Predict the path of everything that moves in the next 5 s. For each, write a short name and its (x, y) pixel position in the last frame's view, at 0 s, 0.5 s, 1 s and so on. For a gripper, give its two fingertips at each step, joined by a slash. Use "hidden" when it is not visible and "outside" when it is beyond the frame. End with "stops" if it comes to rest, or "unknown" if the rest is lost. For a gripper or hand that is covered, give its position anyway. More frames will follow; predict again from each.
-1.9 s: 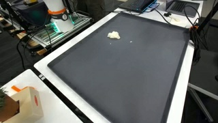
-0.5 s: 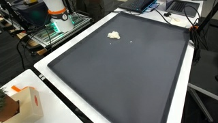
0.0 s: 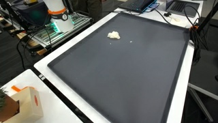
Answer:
thin wooden stick: hidden hidden hidden hidden (97, 3) (103, 15) (106, 24) (108, 29) (109, 32) (109, 33) (112, 31)
gripper: outside outside outside outside outside (100, 11)/(101, 10) (103, 22)/(104, 20) (104, 27)/(105, 26) (105, 30)/(106, 29) (106, 30)/(108, 30) (109, 29)/(111, 28)

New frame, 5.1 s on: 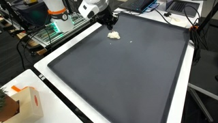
thin wooden stick: (112, 30) (115, 26) (116, 22) (118, 22) (120, 21) (120, 23) (120, 24) (120, 25) (120, 25) (120, 24) (119, 23)
gripper: (110, 28)/(111, 28) (114, 22)/(115, 22) (117, 17)/(118, 17) (121, 14)/(122, 14) (123, 16)/(123, 16) (123, 17)/(123, 18) (122, 19)/(122, 19) (122, 19)/(122, 20) (123, 20)/(123, 21) (122, 19)/(122, 20) (122, 18)/(122, 18)

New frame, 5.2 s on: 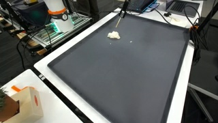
thin wooden stick: (118, 22) (119, 13) (120, 4) (119, 2) (120, 5) (118, 18) (115, 25) (114, 29) (114, 31) stops
gripper: (122, 17)/(122, 17) (122, 9)/(122, 9) outside outside outside (120, 14)/(120, 13) (116, 21)/(117, 20) (115, 25)/(115, 25) (115, 26)/(115, 25) (114, 27)/(114, 26) (114, 28)/(114, 27)

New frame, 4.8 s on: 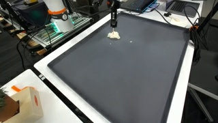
thin wooden stick: (113, 31) (113, 32) (113, 32) (113, 32) (113, 32) (113, 28) (112, 19) (113, 14) (115, 15) (116, 16) (118, 17)
gripper: (114, 27)/(114, 26) (114, 29)/(114, 27) (114, 29)/(114, 28) (114, 29)/(114, 28) (114, 29)/(114, 28) (113, 23)/(113, 22) (112, 14)/(113, 13) (113, 9)/(113, 8) (113, 6)/(114, 6) (114, 6)/(114, 5) (118, 13)/(118, 12)

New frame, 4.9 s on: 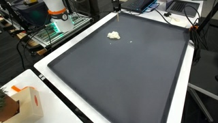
thin wooden stick: (118, 16) (119, 19) (119, 21) hidden hidden hidden hidden hidden hidden hidden (124, 25)
gripper: (117, 12)/(117, 10) (119, 18)/(119, 16) (119, 20)/(119, 18) (118, 21)/(118, 20) (119, 22)/(119, 21) (119, 23)/(119, 21) (119, 24)/(119, 22) (120, 24)/(120, 22) (120, 24)/(121, 22) (122, 24)/(123, 22) (122, 23)/(123, 22)

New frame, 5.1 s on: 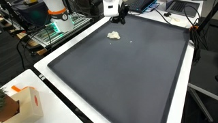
thin wooden stick: (123, 25) (120, 26) (115, 29) (110, 30) (107, 32) (105, 33) (104, 33) (103, 34) (103, 36) (103, 38) (103, 38)
gripper: (121, 23)/(123, 22) (118, 22)/(120, 21) (115, 24)/(116, 24) (110, 25)/(112, 26) (108, 27)/(110, 28) (108, 28)/(109, 29) (107, 29)/(108, 29) (106, 30)/(108, 31) (106, 32)/(107, 33) (106, 34)/(107, 35) (108, 34)/(109, 35)

